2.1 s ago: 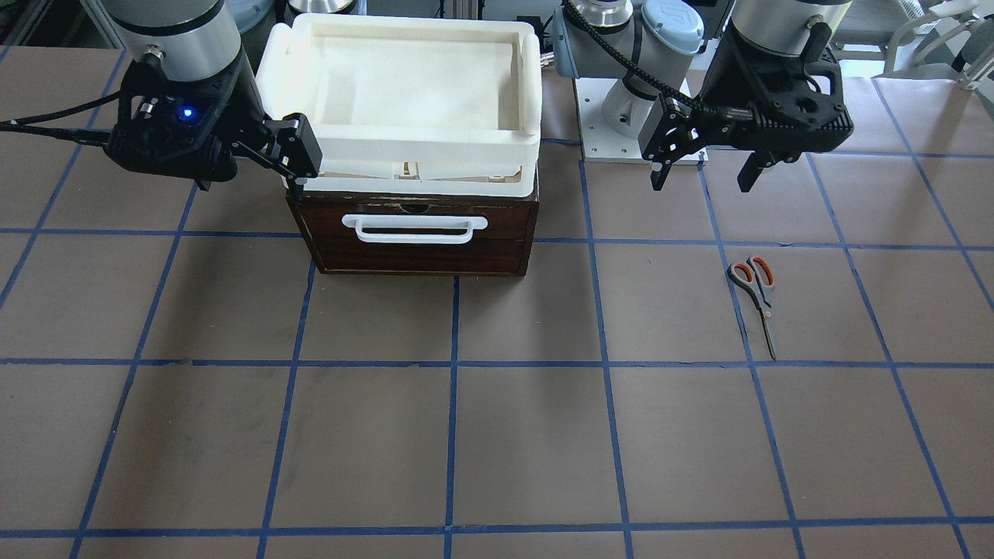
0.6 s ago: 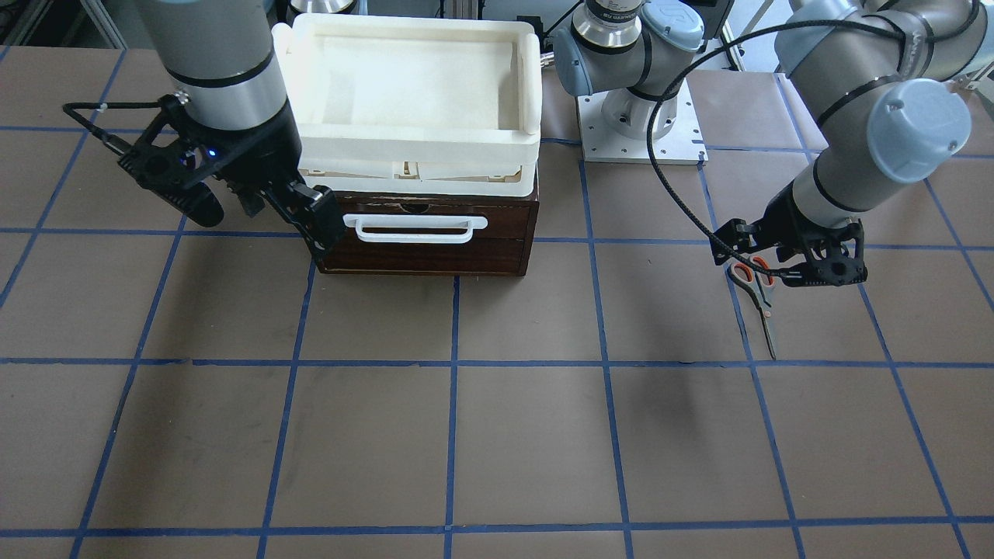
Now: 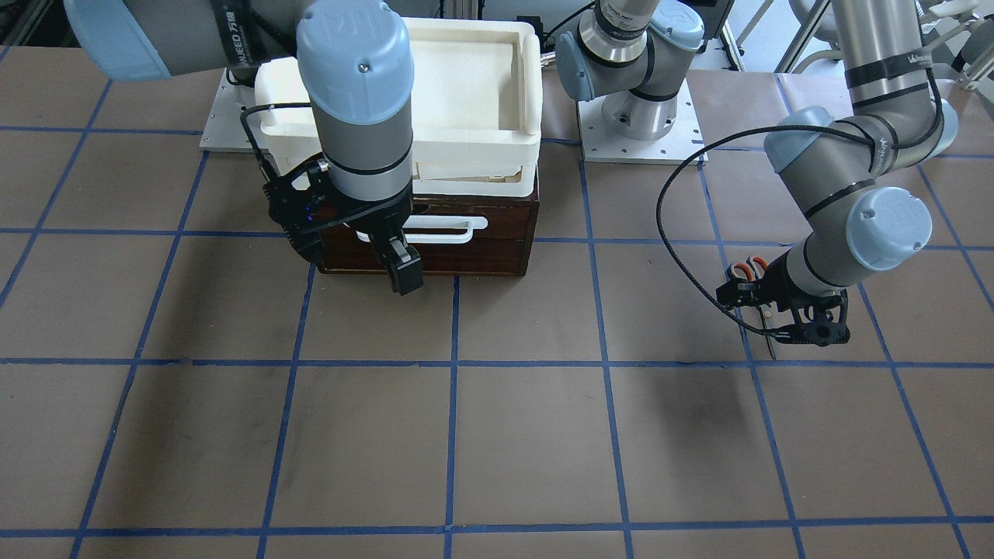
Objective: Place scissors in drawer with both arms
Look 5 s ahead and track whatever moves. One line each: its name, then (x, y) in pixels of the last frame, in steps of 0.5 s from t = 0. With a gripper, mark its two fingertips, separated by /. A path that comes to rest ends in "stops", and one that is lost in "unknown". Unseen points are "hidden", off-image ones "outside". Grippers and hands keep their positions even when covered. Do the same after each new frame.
orange-handled scissors: (758, 297) (758, 297) (758, 297) (758, 297) (758, 297) (758, 297) (758, 297) (761, 297) (768, 299) (775, 288) (785, 268)
robot's left gripper: (775, 305)/(724, 306) (785, 314)/(736, 314) (787, 312)/(739, 311) (784, 313)/(737, 312) (782, 313)/(737, 313) (780, 312)/(744, 312) (776, 311)/(749, 312) (769, 311)/(754, 311) (772, 312)/(759, 312) (797, 310)/(782, 310) (803, 289)/(787, 285)
robot's right gripper: (398, 286)/(366, 231) (425, 301)/(405, 242) (431, 307)/(416, 248) (426, 298)/(414, 239) (420, 291)/(411, 233) (419, 287)/(410, 229) (419, 290)/(411, 232) (419, 292)/(410, 235) (420, 293)/(411, 236) (425, 311)/(414, 254) (430, 323)/(417, 266)

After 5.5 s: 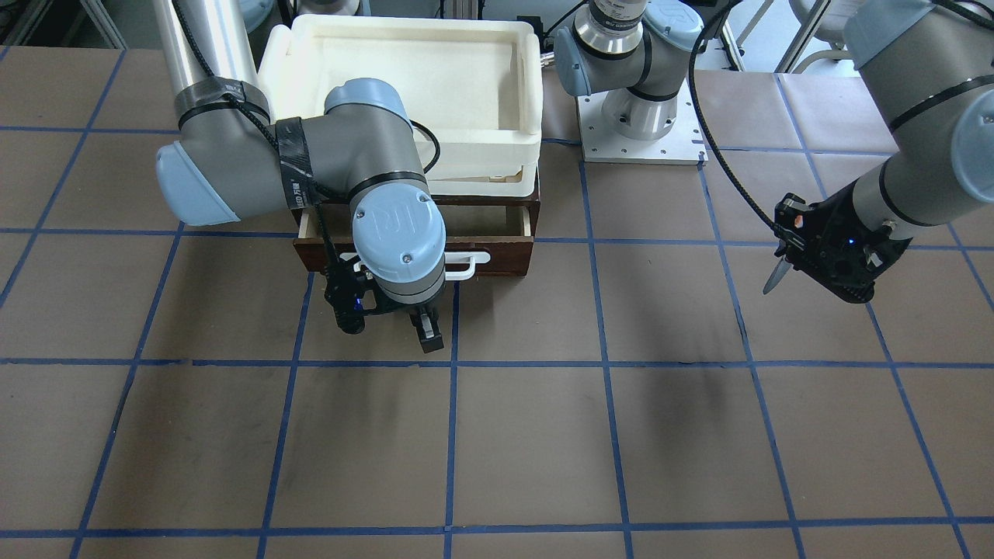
orange-handled scissors: (794, 248) (775, 234) (734, 213) (690, 186) (667, 173) (661, 171) (661, 172) (661, 174) (664, 180) (666, 186) (672, 198)
wooden drawer with white handle: (416, 216) (414, 228) (413, 239) (411, 251) (409, 261) (408, 268) (407, 274) stops
robot's left gripper: (795, 264)/(779, 253) (791, 255)/(774, 245) (749, 234)/(728, 230) (704, 192)/(684, 192) (685, 183)/(666, 183) (681, 182)/(662, 182) (681, 181)/(662, 181) (684, 190)/(664, 190) (691, 203)/(671, 203) (689, 206)/(669, 204) (690, 213)/(671, 203)
robot's right gripper: (429, 333)/(413, 276) (431, 352)/(414, 295) (429, 368)/(411, 310) (428, 385)/(409, 326) (422, 397)/(402, 338) (423, 407)/(403, 348) (425, 418)/(404, 358) (423, 423)/(401, 363) (423, 414)/(401, 353) (417, 380)/(392, 318) (387, 333)/(332, 287)

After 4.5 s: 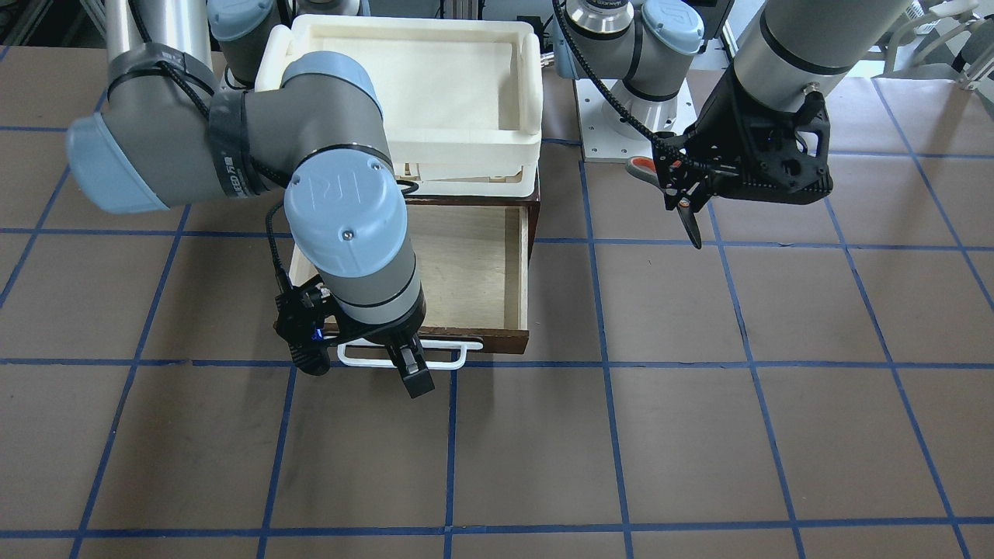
orange-handled scissors: (666, 186) (673, 198) (679, 210) (622, 226) (545, 244) (481, 246) (447, 248) (433, 252) (431, 258) (431, 268) (430, 273)
robot's left gripper: (689, 206)/(669, 204) (690, 213)/(671, 203) (677, 219)/(664, 204) (615, 238)/(610, 220) (528, 254)/(527, 237) (454, 250)/(455, 233) (423, 255)/(425, 239) (412, 256)/(414, 241) (412, 256)/(413, 240) (408, 263)/(409, 226) (406, 264)/(405, 211)
robot's right gripper: (417, 380)/(392, 318) (386, 332)/(331, 287) (320, 278)/(243, 256) (295, 248)/(214, 227) (291, 244)/(205, 231) (268, 247)/(180, 238) (254, 250)/(165, 239) (246, 249)/(157, 238) (245, 247)/(156, 236) (248, 244)/(161, 233) (253, 237)/(167, 226)

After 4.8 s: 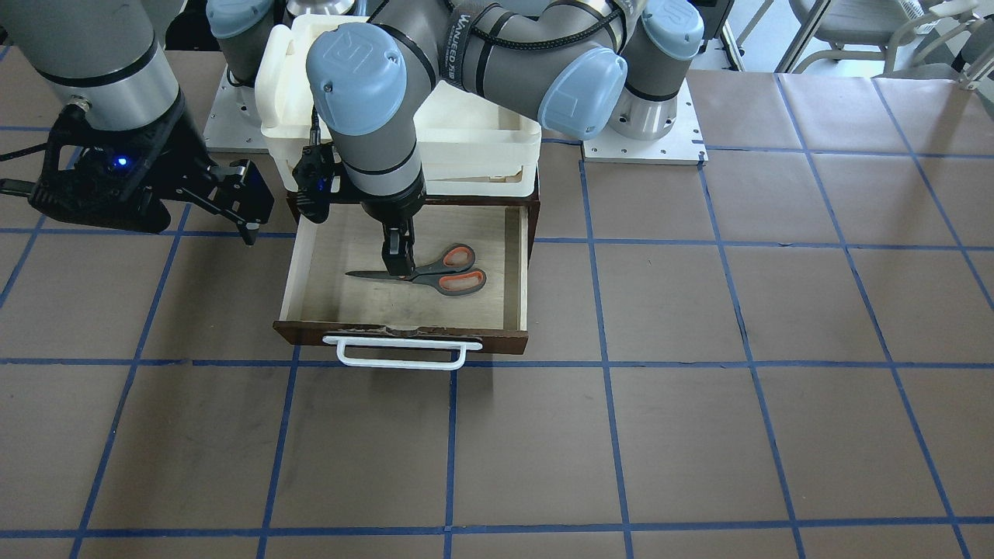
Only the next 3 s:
robot's left gripper: (407, 267)/(407, 214) (416, 273)/(406, 218) (505, 258)/(450, 212) (632, 235)/(554, 210) (710, 190)/(627, 183) (734, 178)/(651, 178) (740, 179)/(658, 180)
robot's right gripper: (251, 240)/(165, 229) (265, 235)/(180, 226) (285, 230)/(202, 225) (287, 229)/(205, 224) (288, 223)/(207, 218) stops

